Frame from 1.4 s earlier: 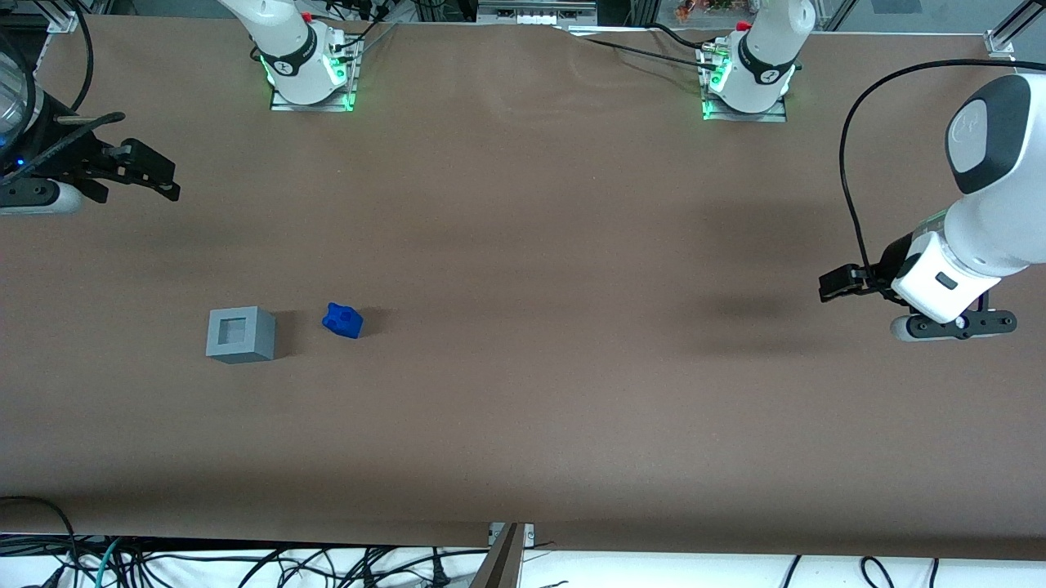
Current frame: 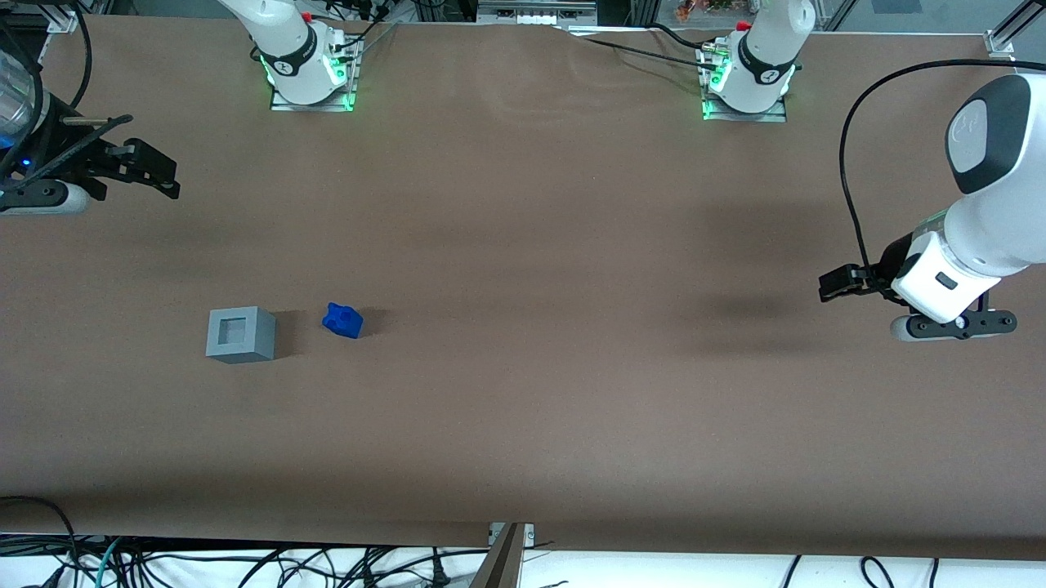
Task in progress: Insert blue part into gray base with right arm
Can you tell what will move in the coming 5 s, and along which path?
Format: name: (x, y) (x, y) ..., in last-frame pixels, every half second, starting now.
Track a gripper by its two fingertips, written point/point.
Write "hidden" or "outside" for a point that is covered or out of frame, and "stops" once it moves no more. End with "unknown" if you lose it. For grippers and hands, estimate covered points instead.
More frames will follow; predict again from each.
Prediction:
blue part: (342, 320) (342, 320) (342, 320) (342, 320) (342, 320) (342, 320) (342, 320) (342, 320) (342, 320) (332, 321) (278, 315)
gripper: (108, 195)/(174, 193) (110, 195)/(176, 193) (111, 195)/(177, 193) (119, 200)/(184, 197) (196, 238)/(252, 240) (295, 271)/(343, 281) (329, 289)/(371, 302) (313, 305)/(353, 320) (321, 311)/(357, 325) (324, 319)/(345, 327) (260, 309)/(286, 312)

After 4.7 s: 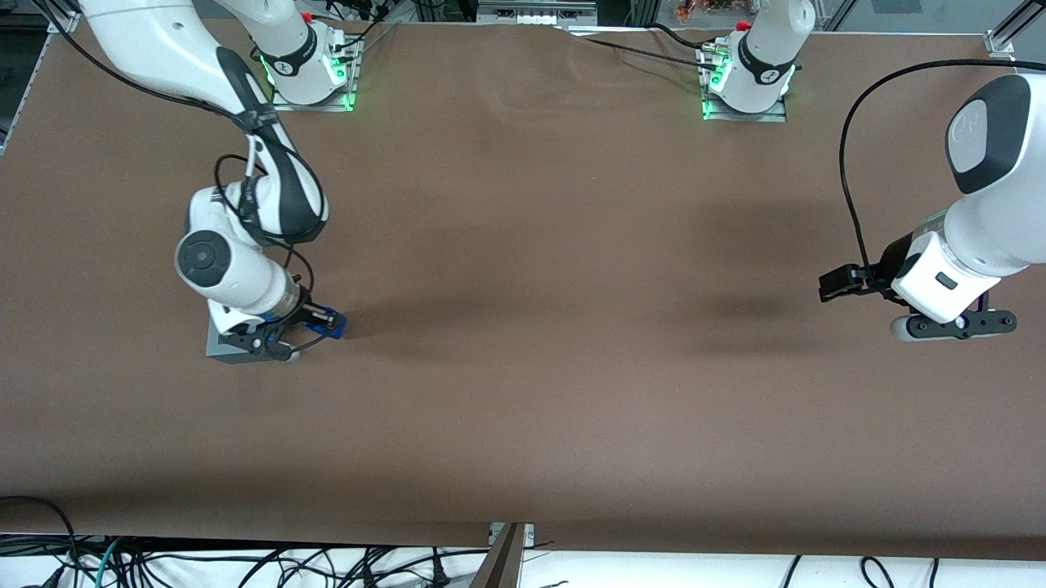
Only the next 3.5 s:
blue part: (327, 322) (253, 312) (216, 310) (223, 321) stops
gripper: (309, 319)/(331, 325) (229, 311)/(255, 312) (191, 314)/(217, 311) (200, 324)/(224, 321) (200, 330)/(225, 327) (207, 333)/(232, 329) (201, 338)/(232, 335) (154, 326)/(207, 321)

